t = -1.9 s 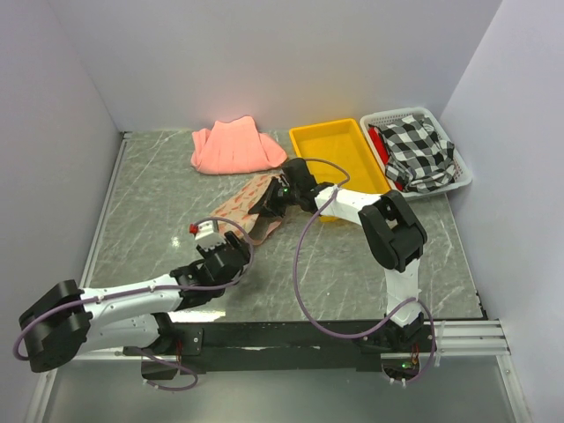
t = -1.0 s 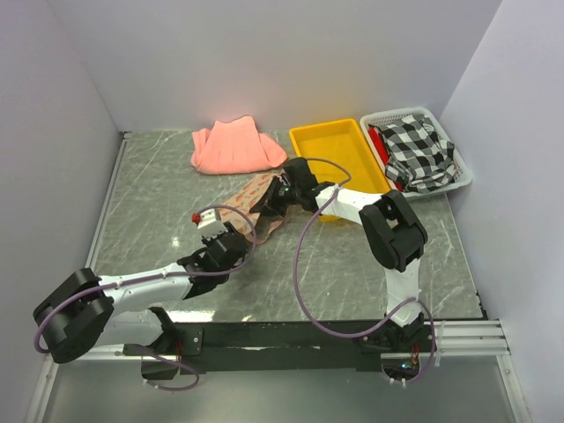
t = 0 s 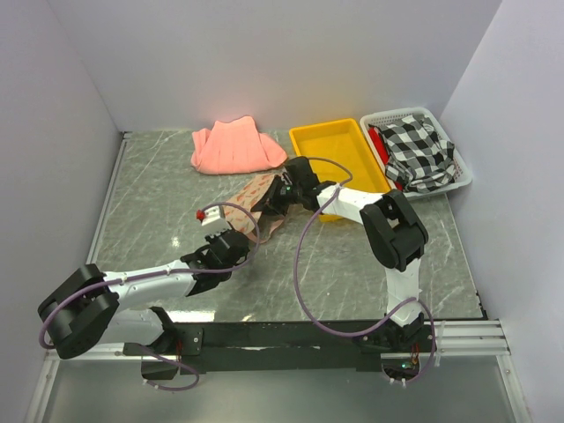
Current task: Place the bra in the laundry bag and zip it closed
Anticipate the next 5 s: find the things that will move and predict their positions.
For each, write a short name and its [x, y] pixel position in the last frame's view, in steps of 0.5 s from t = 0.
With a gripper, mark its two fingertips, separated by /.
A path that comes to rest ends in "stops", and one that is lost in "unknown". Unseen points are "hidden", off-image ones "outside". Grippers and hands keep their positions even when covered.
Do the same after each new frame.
peach patterned laundry bag: [256, 207] [258, 205] [263, 204] [264, 204] [264, 203] [263, 204] [265, 201] [271, 198] [271, 198] stops
left gripper: [237, 229]/[240, 229] [237, 226]/[240, 226] [245, 226]/[247, 226] [247, 226]/[250, 226] [249, 224]/[252, 224] [245, 225]/[248, 225] [247, 226]/[250, 226] [258, 222]/[261, 222] [259, 224]/[261, 224] [259, 225]/[262, 225] [253, 230]/[256, 230]
right gripper: [252, 211]/[261, 213] [258, 208]/[267, 210] [259, 207]/[268, 209] [260, 206]/[268, 208] [260, 205]/[269, 207] [259, 207]/[272, 212] [265, 220]/[280, 235] [258, 219]/[277, 236] [261, 223]/[275, 235] [265, 227]/[274, 234] [266, 225]/[274, 231]

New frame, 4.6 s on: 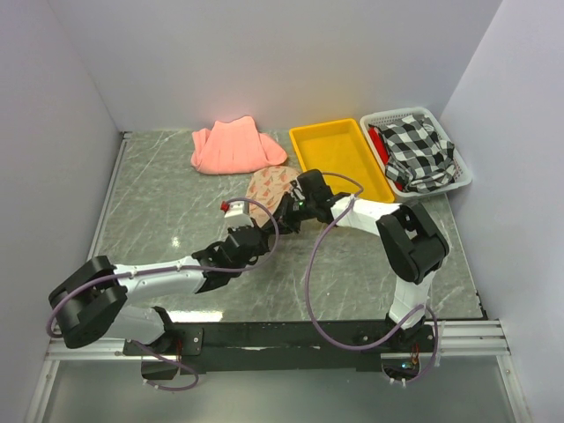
left gripper: [259, 226]/[262, 226] [252, 231]/[255, 231] [251, 233]/[254, 233] [252, 231]/[255, 231] [253, 231]/[256, 231] [255, 231]/[257, 231] [246, 240]/[248, 240] [244, 243]/[246, 243] [246, 243]/[248, 243] [267, 233]/[270, 233] [278, 232]/[281, 232]
right gripper: [265, 227]/[274, 234] [266, 225]/[274, 231] [265, 220]/[274, 230] [264, 228]/[276, 238] [260, 222]/[274, 234] [264, 227]/[272, 230] [269, 223]/[275, 225] [274, 223]/[279, 223] [273, 215]/[288, 220] [276, 228]/[293, 240] [277, 230]/[290, 246]

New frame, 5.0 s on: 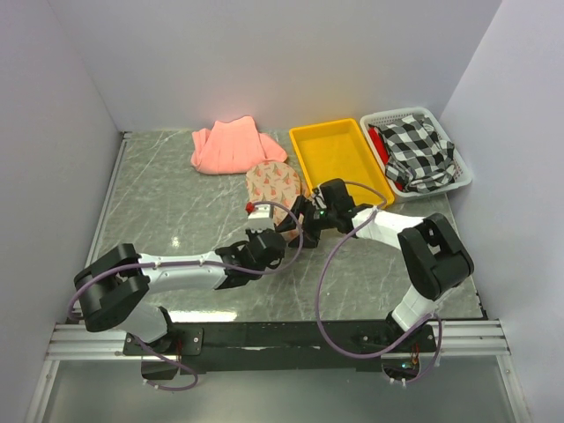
peach patterned laundry bag: [277, 199] [275, 199] [246, 211] [247, 209] [248, 212] [248, 215] [256, 222] [249, 246] [244, 250] [241, 251] [245, 247]
left gripper: [279, 232]/[281, 232] [282, 232]/[285, 232] [279, 233]/[281, 233] [267, 237]/[270, 237] [256, 243]/[258, 243] [245, 242]/[249, 242] [232, 233]/[248, 230] [220, 230]/[237, 228] [208, 234]/[233, 249] [205, 242]/[236, 262] [209, 237]/[236, 259]
right gripper: [277, 230]/[290, 246] [278, 226]/[289, 239] [282, 232]/[287, 235] [283, 224]/[288, 227] [284, 224]/[289, 226] [285, 227]/[291, 229] [288, 244]/[296, 245] [274, 272]/[285, 273] [287, 244]/[303, 245] [273, 218]/[291, 218] [267, 223]/[286, 223]

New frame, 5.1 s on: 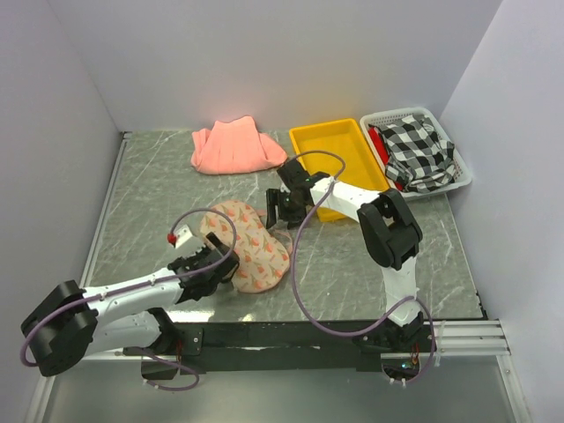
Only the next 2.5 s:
left gripper: [210, 234]/[235, 257] [220, 217]/[241, 242] [222, 208]/[242, 235] [217, 204]/[239, 231] [216, 200]/[238, 226] [226, 193]/[246, 222]
right gripper: [268, 228]/[286, 227] [272, 241]/[292, 240] [277, 236]/[297, 233] [278, 215]/[297, 214] [270, 206]/[288, 206] [294, 195]/[313, 196]

